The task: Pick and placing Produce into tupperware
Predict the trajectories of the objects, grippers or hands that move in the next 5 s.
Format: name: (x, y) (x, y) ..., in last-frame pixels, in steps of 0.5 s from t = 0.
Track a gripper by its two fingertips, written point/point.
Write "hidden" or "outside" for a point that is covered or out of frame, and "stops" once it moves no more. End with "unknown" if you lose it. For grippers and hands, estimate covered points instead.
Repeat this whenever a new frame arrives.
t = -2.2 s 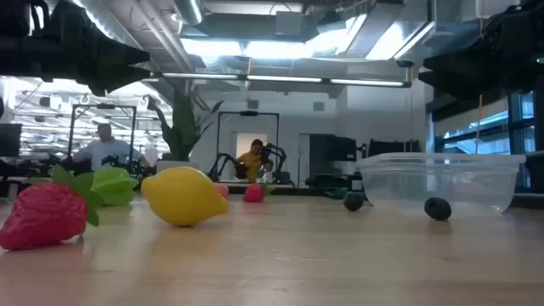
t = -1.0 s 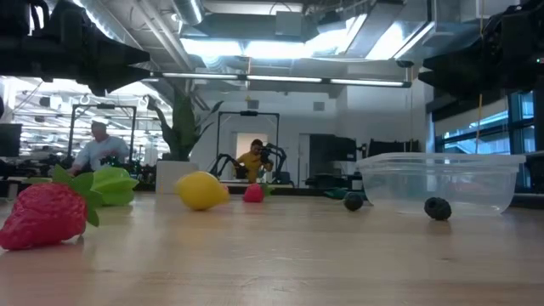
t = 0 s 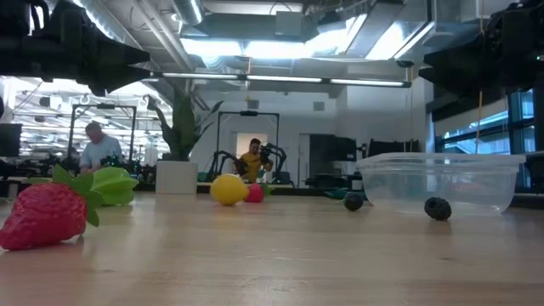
yellow lemon: (229, 190) (237, 190) (239, 190) (232, 190) (218, 190) (204, 190) (189, 191) (174, 192) (167, 195) (166, 198) (172, 201)
robot's right gripper: (421, 60)/(416, 72) (427, 27)/(423, 45) outside/(397, 11) outside (540, 77)/(501, 96) outside outside outside outside outside outside

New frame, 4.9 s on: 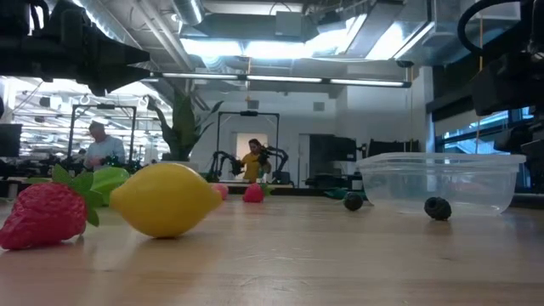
yellow lemon: (166, 201) (195, 203) (224, 212) (320, 218) (417, 224) (513, 229) (527, 230) (541, 231) (542, 232) (540, 232) (498, 232)
robot's left gripper: (151, 74)/(151, 58) (151, 74)/(151, 58) (151, 73)/(151, 58) (151, 74)/(151, 58) (151, 74)/(151, 58) (151, 74)/(151, 58) (151, 73)/(151, 58) (151, 73)/(151, 58) (151, 72)/(151, 56) (151, 68)/(150, 51) (152, 62)/(146, 43)
robot's right gripper: outside outside (403, 93)/(401, 94) (423, 179)/(423, 180) (427, 186)/(427, 186) (421, 185)/(422, 185) (419, 167)/(422, 169) (333, 18)/(334, 41) (322, 23)/(325, 44) (333, 23)/(334, 45) (332, 23)/(334, 46)

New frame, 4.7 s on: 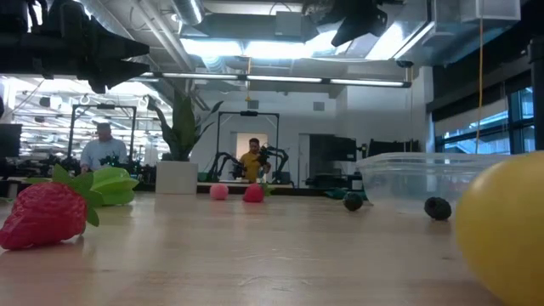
yellow lemon: (537, 232) (472, 232) (400, 230) (308, 222) (259, 217) (235, 210) (217, 206) (196, 204) (180, 204) (191, 205) (211, 208)
robot's left gripper: (151, 68)/(150, 51) (151, 69)/(150, 49) (155, 29)/(149, 4) (178, 48)/(176, 27) (180, 53)/(179, 34) (180, 54)/(179, 35) (178, 62)/(177, 45) (178, 65)/(176, 48) stops
robot's right gripper: (332, 23)/(335, 46) (332, 23)/(334, 46) (340, 30)/(341, 51) (431, 58)/(404, 73) (441, 97)/(413, 102) (466, 167)/(440, 147) (467, 197)/(446, 174) (462, 216)/(448, 191) (437, 218)/(426, 194) (442, 227)/(428, 203) (450, 230)/(436, 213)

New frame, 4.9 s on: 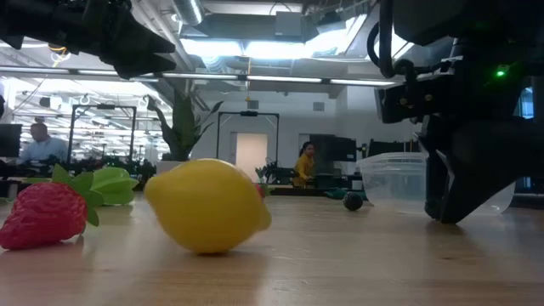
yellow lemon: (208, 207) (221, 212) (235, 217) (271, 219) (312, 227) (393, 236) (460, 239) (482, 238) (415, 234) (329, 230) (264, 222)
blackberry: (438, 208) (439, 189) (441, 169) (420, 91) (405, 77) (426, 133) (432, 148) hidden hidden (415, 201) (415, 201)
small dark blueberry: hidden hidden (434, 202) (434, 202) (434, 202) hidden hidden hidden hidden (467, 203) (467, 203)
robot's left gripper: (177, 66)/(176, 50) (177, 66)/(176, 50) (177, 66)/(176, 50) (177, 67)/(176, 50) (177, 67)/(176, 51) (177, 66)/(176, 50) (177, 66)/(176, 50) (177, 66)/(176, 50) (181, 50)/(177, 25) (205, 80)/(208, 64) (216, 132)/(220, 125)
robot's right gripper: (450, 230)/(435, 210) (448, 228)/(440, 218) (437, 187)/(429, 179) (427, 97)/(419, 94) (398, 71)/(396, 73) (420, 151)/(418, 153) (424, 159)/(422, 161) (425, 159)/(422, 161) (353, 44)/(359, 55) (370, 37)/(376, 48) (369, 44)/(374, 53)

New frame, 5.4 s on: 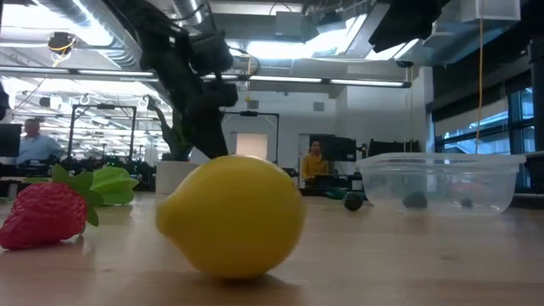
yellow lemon: (234, 217) (223, 211) (199, 208) (191, 204) (193, 204) (198, 205) (203, 207) (212, 209) (221, 212) (214, 213) (205, 210)
small pink round fruit: hidden hidden hidden hidden hidden hidden (337, 41) (365, 83) (398, 135) (402, 157) (425, 195)
robot's left gripper: (221, 164)/(227, 161) (214, 187)/(220, 188) (220, 189)/(226, 190) (220, 198)/(225, 200) (222, 198)/(225, 199) (257, 164)/(260, 162) (334, 50)/(338, 44) (389, 87)/(394, 80) (406, 140)/(412, 132) (401, 141)/(411, 133) (378, 99)/(383, 93)
robot's right gripper: (370, 45)/(373, 52) (370, 45)/(373, 52) (372, 47)/(375, 54) (373, 48)/(376, 54) (373, 48)/(376, 54) (379, 35)/(382, 43) (403, 21)/(407, 32) (402, 19)/(406, 30) (402, 19)/(406, 30) stops

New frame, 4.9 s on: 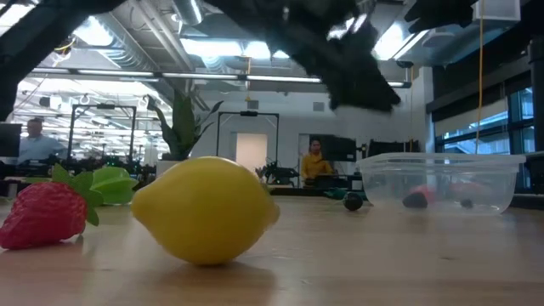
yellow lemon: (206, 211) (201, 208) (195, 206) (190, 207) (204, 207) (200, 208) (193, 207) (200, 206) (196, 207) (204, 210) (206, 210)
robot's left gripper: (390, 109)/(396, 102) (308, 90)/(309, 83) (271, 136)/(271, 132) (264, 147)/(266, 145) (264, 148)/(266, 148) (266, 146)/(270, 145) (266, 146)/(273, 144) (248, 163)/(254, 162) (251, 182)/(257, 183) (250, 192)/(255, 195) (255, 198)/(260, 200)
robot's right gripper: (404, 22)/(408, 33) (404, 22)/(408, 32) (404, 21)/(407, 32) (401, 20)/(405, 31) (401, 20)/(405, 31) (401, 20)/(405, 31) (401, 20)/(405, 31) (396, 12)/(400, 23) stops

